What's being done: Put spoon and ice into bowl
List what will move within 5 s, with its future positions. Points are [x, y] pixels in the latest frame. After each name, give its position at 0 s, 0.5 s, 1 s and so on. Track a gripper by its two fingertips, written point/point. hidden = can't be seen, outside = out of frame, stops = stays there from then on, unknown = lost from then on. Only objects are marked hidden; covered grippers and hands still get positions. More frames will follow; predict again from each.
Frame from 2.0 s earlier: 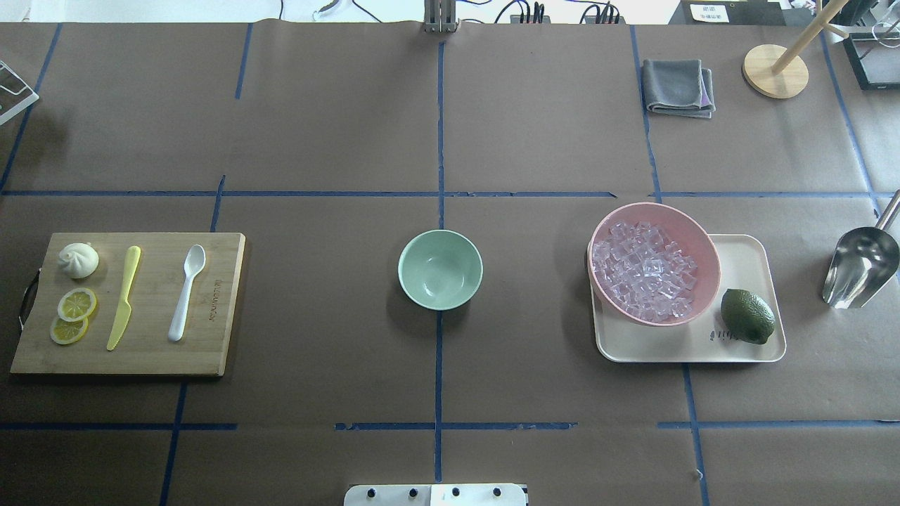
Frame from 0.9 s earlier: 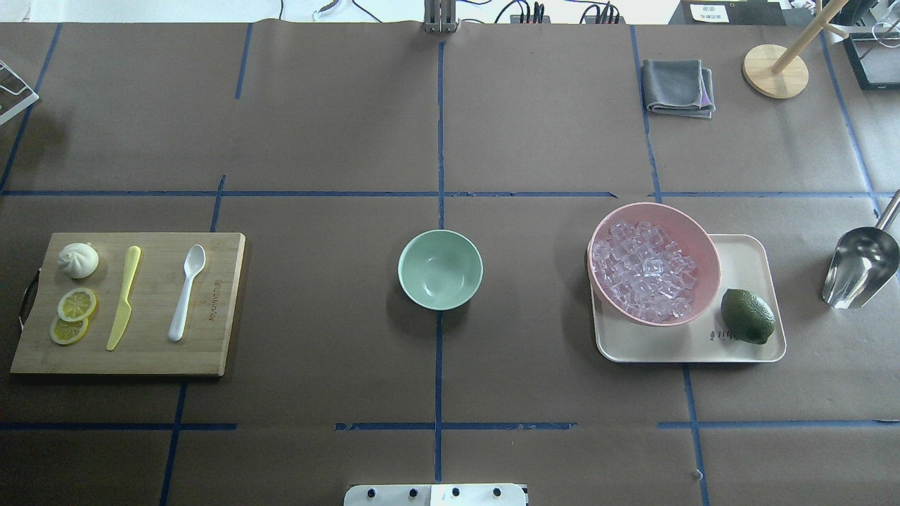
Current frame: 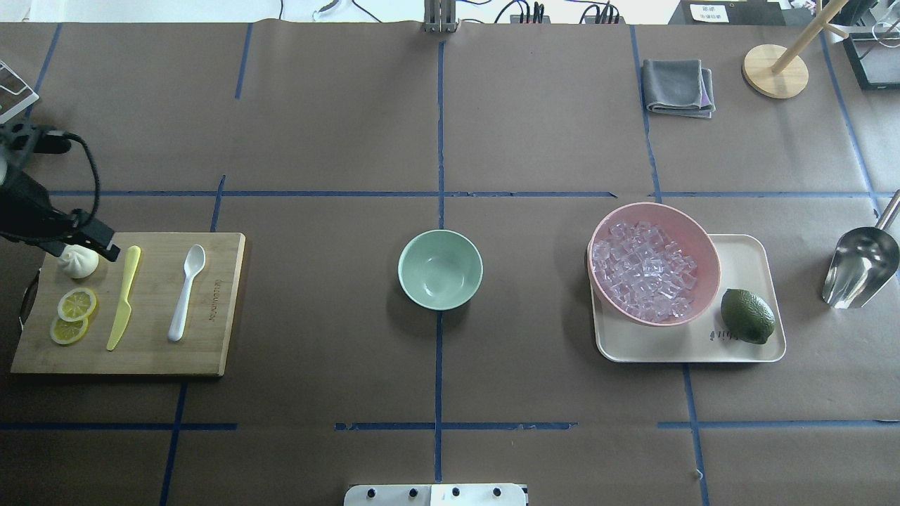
white plastic spoon: [187, 290] [187, 290] [187, 290] [187, 290] [190, 290] [236, 273] [356, 281] [429, 294] [440, 290] stops
robot's left gripper: [63, 254]/[115, 259] [153, 288]/[204, 297] [163, 291]/[210, 301] [165, 293]/[206, 302] [182, 298]/[192, 300] [232, 278]/[242, 279] [355, 287]/[366, 285] [430, 299]/[440, 296] [438, 303]/[452, 300] [414, 283]/[466, 269] [352, 263]/[408, 246]

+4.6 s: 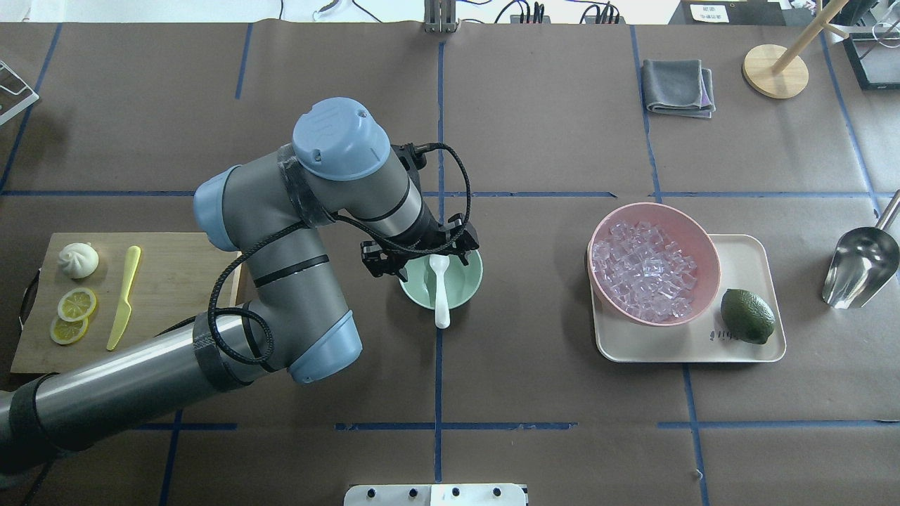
clear ice cube: [651, 274] [651, 274] [651, 274] [651, 274] [651, 274] [651, 274] [651, 274] [648, 268] [598, 246] hidden hidden
robot's left gripper: [405, 276]/[460, 261] [332, 259]/[388, 243] [229, 250]/[285, 242] [135, 249]/[192, 249] [124, 248]/[182, 249] [124, 248]/[182, 249] [124, 248]/[182, 248] [124, 248]/[182, 249] [116, 248]/[174, 249] [95, 250]/[155, 251] [94, 250]/[154, 250]
robot's right gripper: outside [866, 222]/outside [722, 221]/[775, 237] [648, 244]/[701, 256] [628, 268]/[682, 275] [629, 274]/[677, 280] [640, 276]/[663, 278] [644, 269]/[660, 270] [594, 246]/[611, 248] [483, 264]/[500, 268] [446, 267]/[462, 272]

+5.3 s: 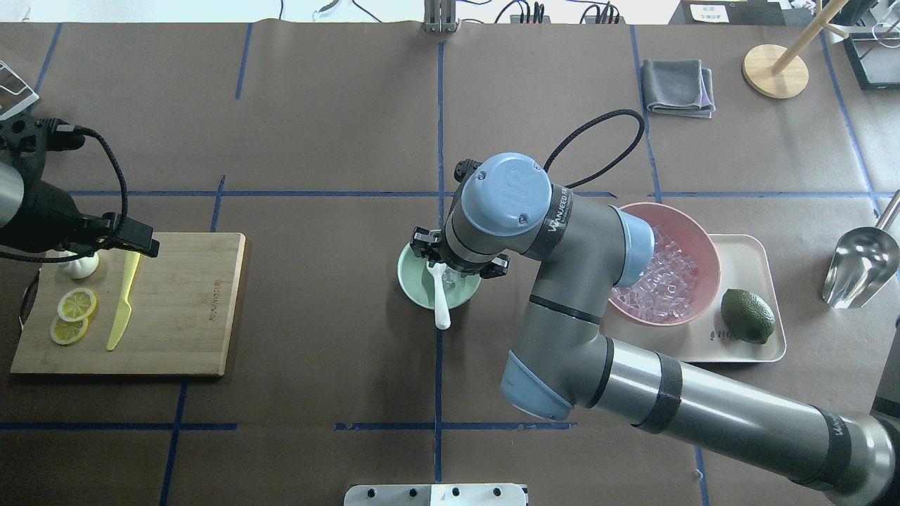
robot's left gripper: [95, 250]/[154, 250] [84, 251]/[145, 251] [21, 252]/[82, 263] outside outside outside outside outside outside stops
robot's right gripper: [437, 263]/[461, 271] [463, 236]/[515, 254] [644, 231]/[700, 242] [864, 248]/outside outside outside outside outside outside outside outside

